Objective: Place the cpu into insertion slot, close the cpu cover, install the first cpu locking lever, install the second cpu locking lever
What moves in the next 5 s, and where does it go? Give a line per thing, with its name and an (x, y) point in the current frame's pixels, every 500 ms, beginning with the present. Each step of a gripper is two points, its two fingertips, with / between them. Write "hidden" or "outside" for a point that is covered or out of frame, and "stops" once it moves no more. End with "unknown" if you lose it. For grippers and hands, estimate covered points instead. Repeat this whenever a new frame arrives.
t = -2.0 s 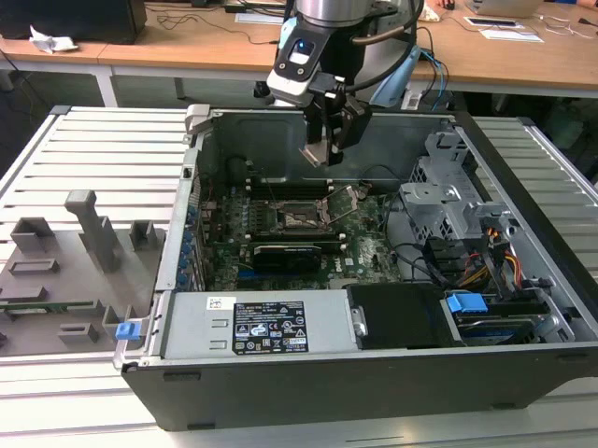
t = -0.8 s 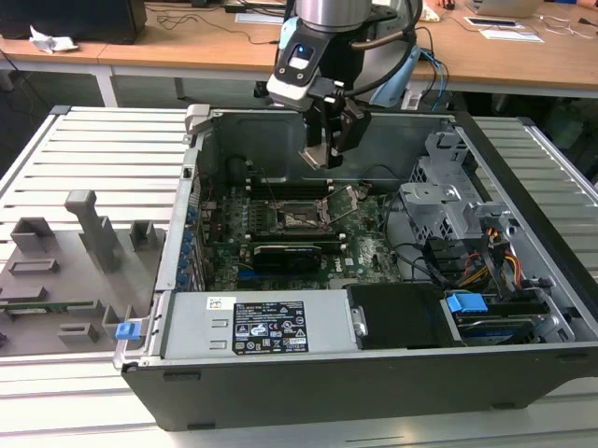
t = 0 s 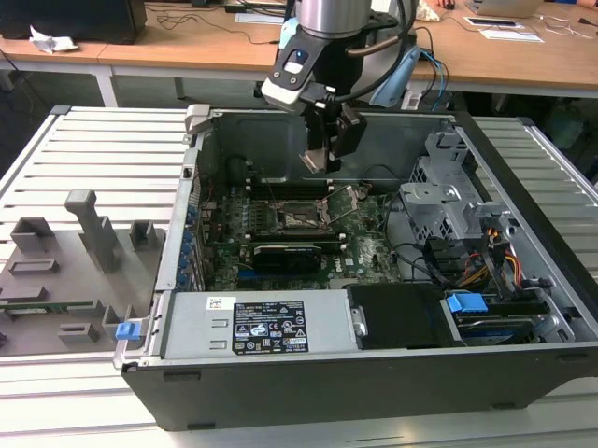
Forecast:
square silver CPU: (320, 158) (319, 161) (318, 163) (318, 164) (317, 166) (317, 167) stops
gripper: (330, 172)/(316, 153) (329, 175)/(317, 156) (328, 178)/(317, 158) (328, 179)/(317, 160) (327, 180)/(317, 161) (327, 181)/(317, 162) stops

